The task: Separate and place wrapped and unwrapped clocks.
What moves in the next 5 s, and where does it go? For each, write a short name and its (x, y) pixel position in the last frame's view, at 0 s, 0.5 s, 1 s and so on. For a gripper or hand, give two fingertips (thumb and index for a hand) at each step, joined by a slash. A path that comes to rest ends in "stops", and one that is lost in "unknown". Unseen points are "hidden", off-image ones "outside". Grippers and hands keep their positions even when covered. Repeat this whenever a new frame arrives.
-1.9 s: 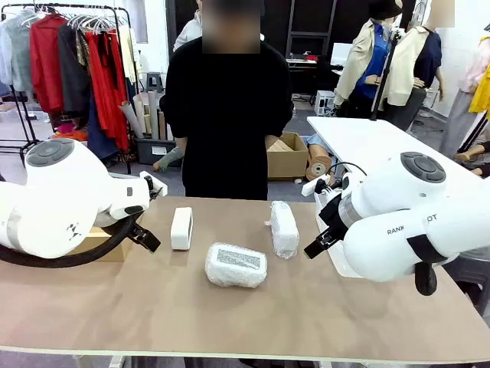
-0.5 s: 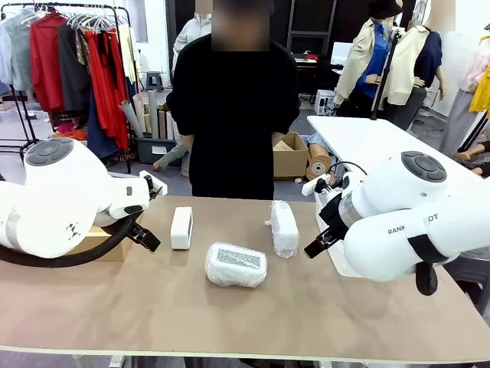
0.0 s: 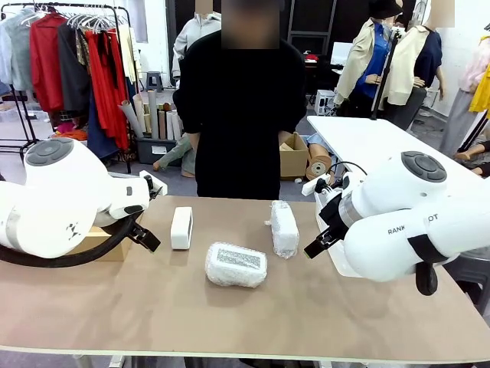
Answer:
robot's left gripper: (154, 250)/(129, 234) (154, 251)/(130, 234) (163, 251)/(139, 236) (152, 227)/(138, 210) (151, 212)/(148, 190) (153, 212)/(151, 191) (148, 206)/(151, 188) (141, 191)/(149, 174) (129, 188)/(138, 169) (125, 177)/(134, 160) (127, 179)/(135, 162)
robot's right gripper: (330, 238)/(306, 255) (328, 239)/(303, 256) (317, 236)/(291, 249) (312, 212)/(292, 224) (319, 196)/(310, 211) (324, 200)/(317, 216) (321, 190)/(320, 208) (326, 172)/(331, 193) (333, 173)/(339, 192) (340, 172)/(348, 189) (343, 172)/(351, 189)

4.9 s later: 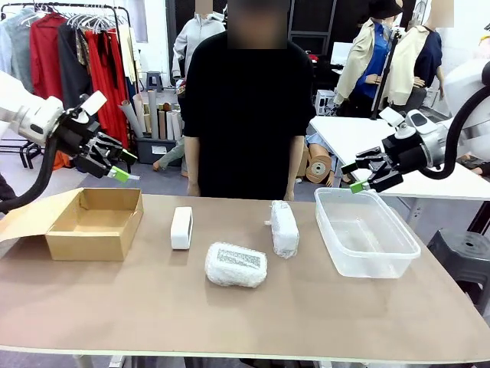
hand on the left: (198, 199)/(194, 207) (198, 199)/(193, 206) (191, 190)/(184, 194) (186, 171)/(178, 174) (192, 171)/(185, 181) (196, 177)/(189, 191) (195, 179)/(188, 194) (193, 180)/(186, 195) (193, 179)/(186, 195) (194, 177)/(187, 192) (194, 175)/(188, 189)
robot's left gripper: (127, 179)/(135, 162) (127, 179)/(136, 162) (127, 179)/(136, 162) (127, 179)/(136, 162) (127, 179)/(136, 162) (127, 179)/(136, 162) (127, 179)/(136, 162) (127, 179)/(136, 162) (127, 179)/(136, 162) (134, 179)/(137, 163) (158, 177)/(151, 161)

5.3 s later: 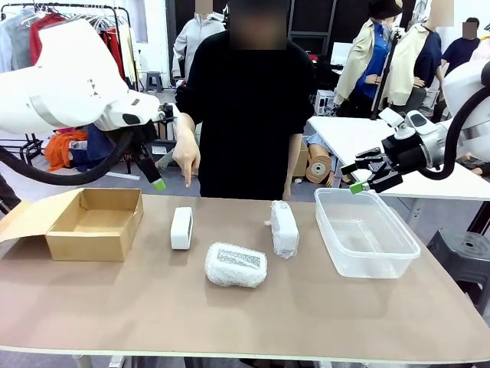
hand on the left: (194, 173)/(188, 186) (197, 173)/(191, 185) (200, 172)/(194, 183) (201, 171)/(195, 183) (201, 171)/(195, 183) (201, 170)/(195, 182) (202, 168)/(196, 179) (203, 163)/(197, 172) (201, 181)/(195, 186) outside outside
robot's left gripper: (161, 189)/(152, 170) (160, 188)/(151, 169) (158, 188)/(135, 171) (191, 188)/(160, 181) (199, 207)/(169, 203) (198, 218)/(168, 213) (197, 226)/(168, 222) (194, 230)/(165, 226) (194, 230)/(168, 226) (189, 231)/(174, 229) (189, 227)/(173, 225)

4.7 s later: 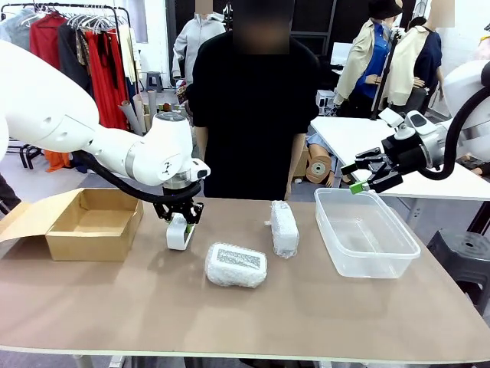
white unwrapped clock: (181, 229) (177, 214) (181, 192) (187, 153) (191, 129) (191, 129) (191, 130) (210, 140) (232, 153) (268, 172) (294, 189)
robot's left gripper: (189, 231)/(174, 229) (187, 220)/(171, 216) (189, 197)/(172, 193) (196, 156)/(178, 152) (202, 130)/(184, 125) (202, 133)/(184, 128) (202, 133)/(184, 128) (202, 133)/(184, 128) (215, 140)/(197, 137) (276, 168)/(255, 173) (304, 182)/(286, 190)

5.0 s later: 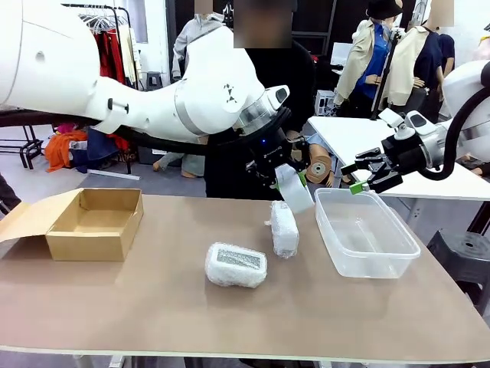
white unwrapped clock: (294, 189) (292, 186) (311, 192) (326, 200) (329, 208) (334, 211) (340, 213) (346, 215) (351, 218) (355, 220) (356, 221)
robot's left gripper: (304, 182)/(286, 190) (303, 180)/(284, 188) (311, 192)/(294, 200) (334, 190)/(319, 202) (333, 201)/(320, 213) (339, 202)/(327, 214) (347, 204)/(336, 216) (353, 206)/(342, 218) (355, 211)/(344, 223) (361, 213)/(350, 225) (361, 214)/(350, 225)

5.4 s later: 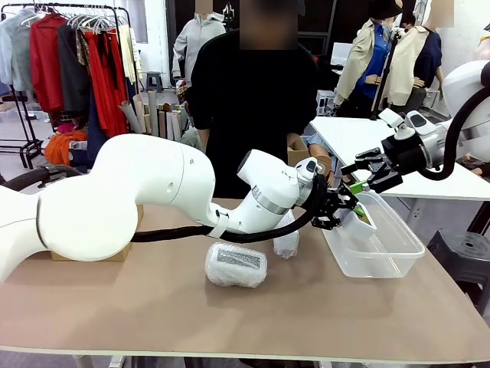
white unwrapped clock: (356, 221) (356, 221) (359, 242) (362, 249) (363, 249) (361, 249) stops
robot's left gripper: (361, 214)/(350, 225) (361, 213)/(350, 225) (364, 207)/(345, 226) (364, 206)/(343, 227) (363, 200)/(341, 221) (359, 194)/(337, 215) (355, 187)/(334, 208) (355, 188)/(333, 209) (354, 188)/(333, 209) (341, 179)/(318, 199) (307, 178)/(279, 195)

